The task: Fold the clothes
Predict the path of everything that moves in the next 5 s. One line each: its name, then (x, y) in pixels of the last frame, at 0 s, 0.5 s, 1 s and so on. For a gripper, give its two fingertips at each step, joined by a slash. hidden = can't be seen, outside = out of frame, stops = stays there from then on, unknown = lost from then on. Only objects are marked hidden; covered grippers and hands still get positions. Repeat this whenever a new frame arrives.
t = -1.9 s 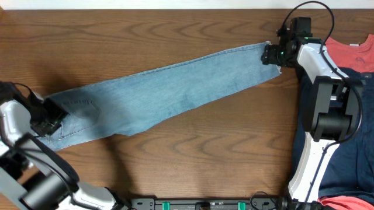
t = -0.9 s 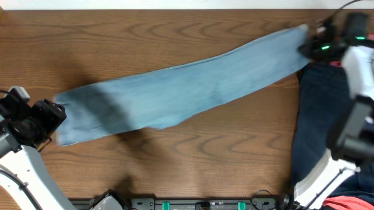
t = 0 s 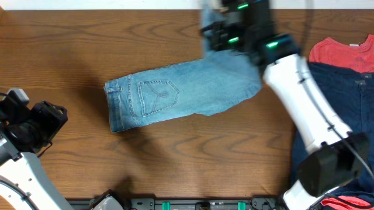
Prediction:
light blue jeans: (190, 88) (175, 88) (174, 90) (174, 92) (174, 93) (174, 93) (174, 93) (174, 93) (174, 93) (175, 93) (163, 95)
robot's left gripper: (54, 121)/(64, 109) (60, 119)/(69, 107) (60, 119)/(69, 108) (60, 119)/(69, 108) (72, 111)/(82, 102) (124, 101)/(124, 101) (118, 111)/(121, 110) (96, 113)/(113, 104) (106, 114)/(125, 103) (122, 105)/(124, 104) (110, 101)/(111, 101)
robot's right gripper: (206, 30)/(206, 30) (138, 65)/(138, 65) (128, 77)/(128, 77) (113, 91)/(128, 83) (179, 59)/(193, 57) (215, 83)/(218, 83) (220, 96)/(222, 96) (227, 75)/(240, 75) (221, 86)/(222, 87) (222, 96)/(222, 96) (223, 102)/(223, 102)

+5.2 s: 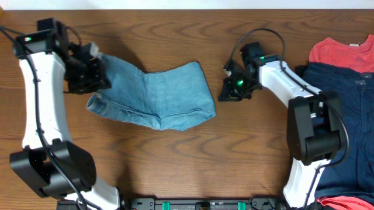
light blue jeans: (154, 96) (168, 95) (178, 93) (190, 98) (195, 102) (195, 102) (195, 102) (200, 105) (200, 106) (200, 106) (212, 100)
robot's left gripper: (107, 87)/(108, 86) (135, 82)/(136, 82) (149, 76)/(151, 76) (185, 79)/(193, 77) (187, 80)/(203, 76) (185, 77)/(198, 75) (159, 73)/(160, 73) (202, 115)/(203, 115) (194, 101)/(201, 100) (183, 99)/(192, 97) (181, 98)/(190, 97)
robot's right gripper: (220, 99)/(220, 99) (205, 105)/(205, 105) (204, 107)/(204, 107) (206, 109)/(206, 109) (225, 90)/(236, 90) (225, 89)/(238, 89) (225, 89)/(238, 88) (225, 90)/(239, 89) (213, 101)/(228, 97) (201, 123)/(217, 120) (202, 97)/(202, 97)

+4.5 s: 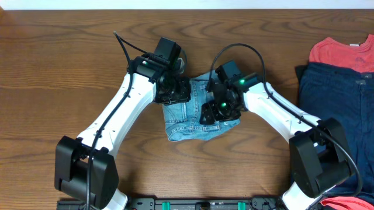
light blue jeans: (200, 106) (212, 100) (223, 95) (232, 95) (232, 95) (232, 96) (235, 101) (235, 101) (235, 101) (236, 103) (232, 104)
robot's left gripper: (183, 99)/(192, 97) (181, 98)/(190, 97) (180, 98)/(189, 97) (179, 99)/(190, 97) (198, 93)/(202, 93) (214, 113)/(218, 114) (201, 110)/(209, 110) (190, 91)/(204, 91) (198, 107)/(210, 107) (206, 119)/(211, 119) (173, 90)/(178, 89)
robot's right gripper: (201, 123)/(217, 120) (202, 97)/(202, 97) (229, 93)/(229, 93) (243, 100)/(250, 100) (244, 79)/(245, 79) (245, 93)/(245, 93) (246, 100)/(246, 100) (237, 119)/(237, 119) (235, 122)/(235, 122) (247, 103)/(247, 103) (237, 93)/(238, 93)

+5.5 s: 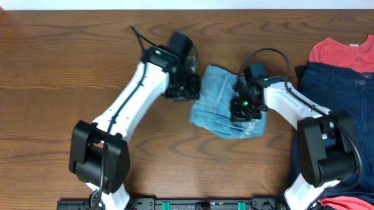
light blue jeans: (228, 104) (209, 99) (211, 99) (211, 99) (211, 99) (211, 99) (211, 99) (211, 99) (212, 99) (214, 99) (151, 91)
robot's left gripper: (193, 98)/(201, 97) (183, 104)/(198, 102) (168, 119)/(196, 113) (177, 129)/(200, 119) (192, 122)/(208, 106) (187, 130)/(202, 113) (179, 127)/(191, 110) (188, 126)/(203, 110) (197, 119)/(211, 101) (200, 114)/(204, 112) (141, 94)/(144, 91)
robot's right gripper: (230, 120)/(230, 120) (206, 113)/(206, 113) (228, 91)/(229, 91) (226, 102)/(226, 102) (226, 102)/(226, 102) (226, 103)/(226, 103) (226, 103)/(226, 103) (226, 104)/(226, 104) (226, 104)/(226, 104) (227, 107)/(227, 107) (239, 88)/(241, 88)

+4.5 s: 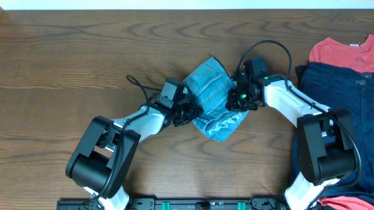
light blue jeans: (214, 99) (151, 91) (88, 83) stops
robot's left gripper: (200, 114)/(204, 112) (141, 94)/(144, 91) (82, 99)/(86, 88) (76, 111)/(92, 91) (86, 102)/(120, 102) (83, 129)/(123, 136) stops
robot's right gripper: (227, 107)/(227, 107) (239, 88)/(241, 88) (240, 88)/(241, 88) (240, 87)/(242, 87) (258, 106)/(269, 102) (263, 133)/(295, 123) (264, 139)/(297, 130) (277, 119)/(311, 116) (266, 121)/(296, 118) (267, 118)/(298, 115) (272, 113)/(305, 108)

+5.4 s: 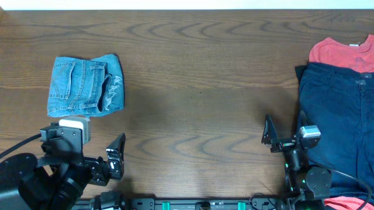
robot's left gripper: (82, 130)/(123, 136) (82, 130)/(123, 136) (82, 130)/(123, 136) (82, 130)/(123, 136) (82, 130)/(123, 136) (90, 110)/(131, 123) (110, 105)/(144, 117) (113, 110)/(147, 121) (120, 116)/(150, 126) stops
robot's right gripper: (268, 116)/(299, 111) (272, 113)/(306, 107) (264, 119)/(295, 113) stops

